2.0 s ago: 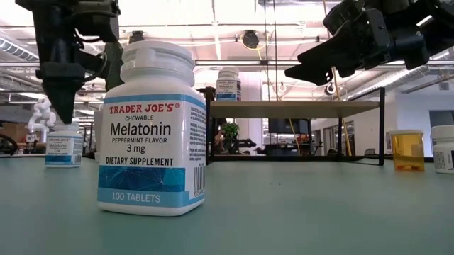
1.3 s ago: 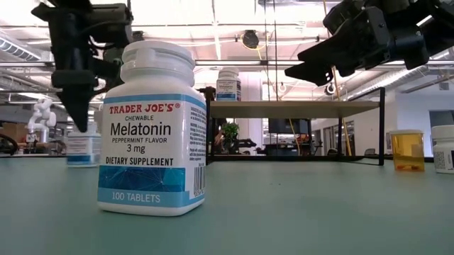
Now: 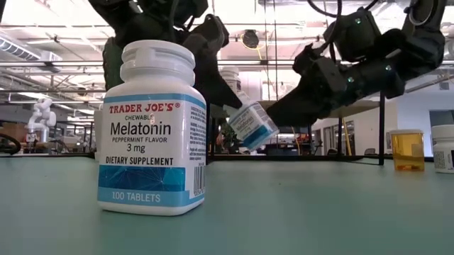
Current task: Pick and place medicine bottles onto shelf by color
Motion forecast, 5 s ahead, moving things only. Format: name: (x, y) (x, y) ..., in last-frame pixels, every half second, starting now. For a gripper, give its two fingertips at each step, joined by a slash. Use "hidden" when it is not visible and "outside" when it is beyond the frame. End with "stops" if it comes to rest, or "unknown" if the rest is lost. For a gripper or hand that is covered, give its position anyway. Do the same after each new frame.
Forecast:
white melatonin bottle with blue label: (251, 124) (255, 126) (259, 127) (262, 123) (262, 120) (266, 88) (269, 70) (256, 104) (256, 135) (264, 143) (265, 144)
robot's left gripper: (240, 108)/(241, 106) (242, 111)/(245, 108) (248, 113)/(253, 109) (250, 108)/(256, 104) (251, 106)/(258, 102) (250, 107)/(261, 100) (265, 82)/(272, 76) (251, 110)/(253, 110) (254, 146)/(259, 147) (258, 150)/(262, 153) (260, 150)/(263, 153)
robot's right gripper: (264, 113)/(264, 125) (263, 116)/(263, 126) (259, 118)/(261, 126) (259, 123)/(264, 128) (261, 123)/(262, 126) (267, 84)/(264, 91) (271, 72)/(266, 80) (267, 72)/(263, 81) (263, 89)/(261, 97) (260, 113)/(257, 120) (257, 125)/(255, 129)

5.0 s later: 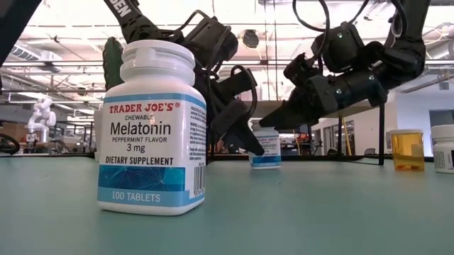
white melatonin bottle with blue label: (265, 144) (271, 111) (273, 92) (268, 87) (258, 93) stops
white melatonin bottle with blue label: (152, 129) (152, 129) (152, 129) (152, 129) (152, 129) (152, 129) (152, 129) (152, 129) (152, 129) (149, 134) (129, 157)
robot's left gripper: (260, 150)/(263, 153) (254, 144)/(259, 149) (255, 130)/(259, 133) (266, 118)/(268, 122) (269, 113)/(271, 118) (271, 110)/(275, 114) (267, 114)/(271, 120) (262, 121)/(265, 127) (233, 77)/(220, 63) (205, 35)/(163, 7) (202, 57)/(141, 9)
robot's right gripper: (257, 125)/(255, 129) (263, 107)/(260, 110) (277, 56)/(277, 60) (265, 78)/(267, 80) (253, 81)/(254, 85) (252, 81)/(255, 87) (272, 67)/(273, 74) (301, 76)/(295, 86) (298, 88)/(291, 94) (300, 75)/(292, 88) (284, 52)/(274, 69)

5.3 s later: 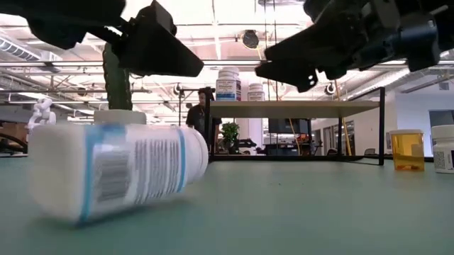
white melatonin bottle with blue label: (117, 171) (116, 172) (125, 170) (171, 161) (204, 160) (149, 158) (107, 157) (115, 157) (123, 157) (152, 138) (195, 107)
robot's left gripper: (201, 69)/(126, 17) (160, 105)/(110, 45) (138, 151)/(111, 92) (147, 199)/(132, 193) (140, 190)/(120, 199) (150, 102)/(139, 91) (127, 103)/(98, 86) (129, 110)/(99, 115) (130, 142)/(94, 140) (127, 150)/(114, 152) (204, 84)/(205, 80)
robot's right gripper: (262, 55)/(254, 71) (227, 63)/(221, 85) (222, 72)/(220, 96) (227, 86)/(224, 108) (240, 93)/(229, 111) (279, 111)/(238, 131) (193, 134)/(198, 140) (199, 141)/(200, 143) (201, 145)/(202, 147) (193, 125)/(196, 131) (215, 1)/(213, 27)

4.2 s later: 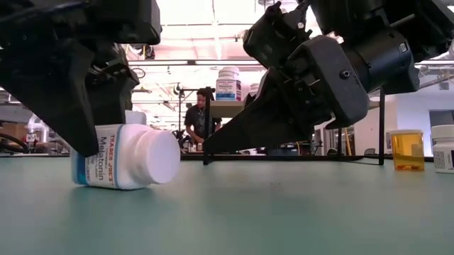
white melatonin bottle with blue label: (126, 157) (169, 126) (213, 95) (240, 66) (242, 38) (242, 24) (239, 29) (262, 52) (261, 68) (259, 84) (259, 90)
robot's left gripper: (124, 152)/(95, 155) (145, 139)/(139, 142) (217, 81)/(220, 75) (224, 73)/(228, 59) (227, 55)/(229, 37) (229, 45)/(231, 26) (228, 55)/(232, 32) (224, 106)/(233, 84) (224, 126)/(227, 112) (226, 119)/(227, 113) (229, 113)/(230, 109)
robot's right gripper: (201, 145)/(202, 147) (189, 64)/(192, 80) outside/(233, 15) outside/(257, 15) outside/(251, 17) outside/(252, 10) outside/(249, 12) (268, 27)/(266, 36) (257, 45)/(258, 51) (253, 76)/(255, 79) (258, 78)/(260, 82)

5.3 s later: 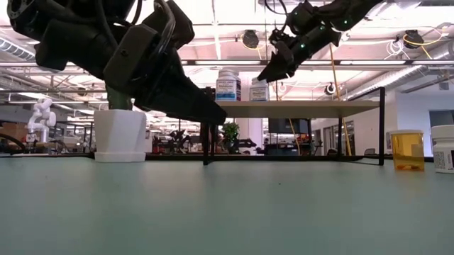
robot's left gripper: (226, 121)/(226, 117) (213, 140)/(216, 143) (169, 103)/(166, 96) outside outside outside outside outside outside outside outside
robot's right gripper: (258, 78)/(261, 82) (259, 29)/(257, 40) (323, 6)/(294, 34) (306, 56)/(282, 77) (295, 39)/(272, 60) (288, 35)/(267, 52) (270, 33)/(254, 45) (271, 23)/(253, 36) (267, 30)/(251, 42) (267, 29)/(250, 41) (257, 26)/(244, 41)

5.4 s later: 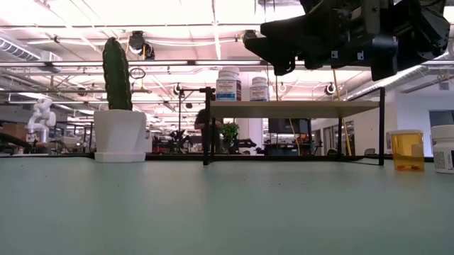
amber pill bottle with white cap: hidden hidden (1, 129) (108, 98) (165, 87) (187, 86) (216, 81) (251, 73) (264, 75) (264, 83) (264, 89)
robot's left gripper: outside outside outside (148, 93)/(134, 93) (186, 85)/(178, 85) (189, 87)/(185, 86) (179, 106)/(188, 110) (183, 131)/(198, 140) (186, 148)/(200, 155) (186, 149)/(200, 156) (190, 147)/(201, 156)
robot's right gripper: (258, 29)/(244, 44) (257, 28)/(244, 42) outside/(214, 1) (164, 23)/(159, 44) (163, 42)/(168, 59) (173, 70)/(180, 74) (237, 47)/(236, 53) (260, 43)/(263, 46) (257, 76)/(260, 81) (259, 80)/(264, 85) (292, 41)/(296, 52)

